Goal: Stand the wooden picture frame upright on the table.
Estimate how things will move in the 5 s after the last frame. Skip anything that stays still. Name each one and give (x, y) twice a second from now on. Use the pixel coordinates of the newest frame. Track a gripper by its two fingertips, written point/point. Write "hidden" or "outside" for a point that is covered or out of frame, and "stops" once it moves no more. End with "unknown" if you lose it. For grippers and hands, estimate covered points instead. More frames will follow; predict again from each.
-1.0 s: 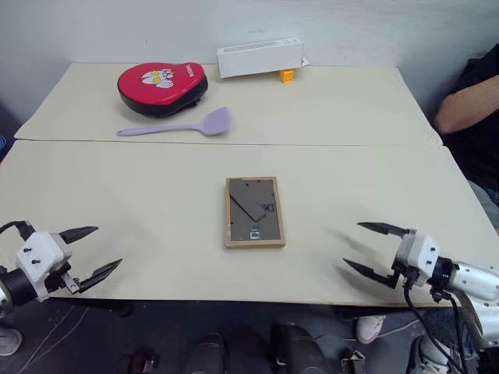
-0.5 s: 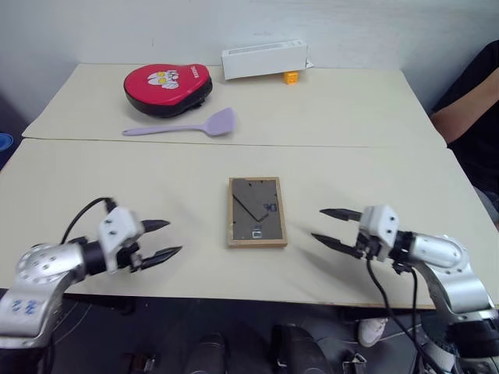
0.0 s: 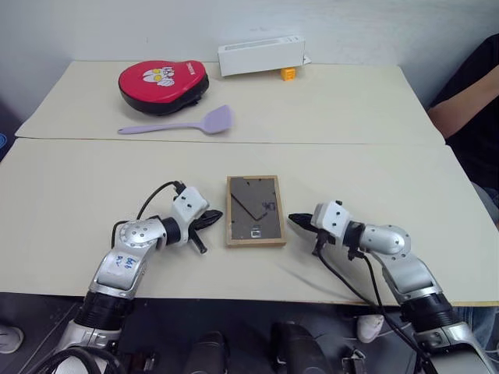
wooden picture frame: (256, 211) (251, 211) (256, 211) (256, 210) (253, 208) (251, 205) (250, 204) (249, 203) (250, 210) (257, 208) (272, 189)
left gripper: (222, 212)/(223, 214) (221, 218)/(222, 220) (214, 227)/(215, 226) (232, 227)/(234, 223) (254, 232)/(256, 224) (249, 230)/(252, 228) (248, 232)/(251, 229) (247, 234)/(249, 231) (248, 236)/(250, 233) (255, 231)/(258, 228) (235, 210)/(243, 208)
right gripper: (288, 216)/(288, 217) (283, 221)/(283, 223) (285, 223)/(285, 225) (283, 225)/(283, 227) (280, 227)/(280, 228) (276, 221)/(275, 233) (271, 212)/(268, 238) (266, 203)/(262, 242) (289, 186)/(287, 225) (276, 187)/(277, 212) (282, 182)/(282, 196)

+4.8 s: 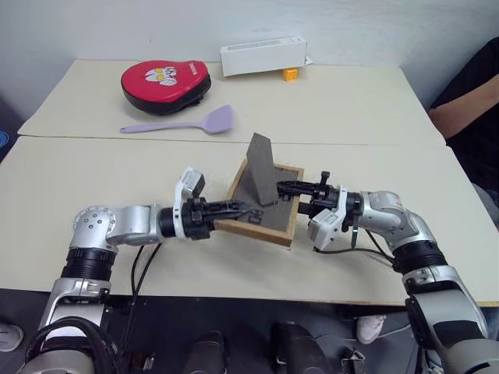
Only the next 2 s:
wooden picture frame: (262, 201) (288, 172) (315, 160) (328, 160) (326, 160)
left gripper: (258, 221)/(263, 212) (201, 194)/(213, 202) (195, 190)/(208, 218) (204, 195)/(214, 232) (200, 194)/(211, 231)
right gripper: (276, 185)/(278, 202) (292, 177)/(289, 187) (313, 173)/(307, 179) (325, 181)/(314, 189) (327, 188)/(310, 199)

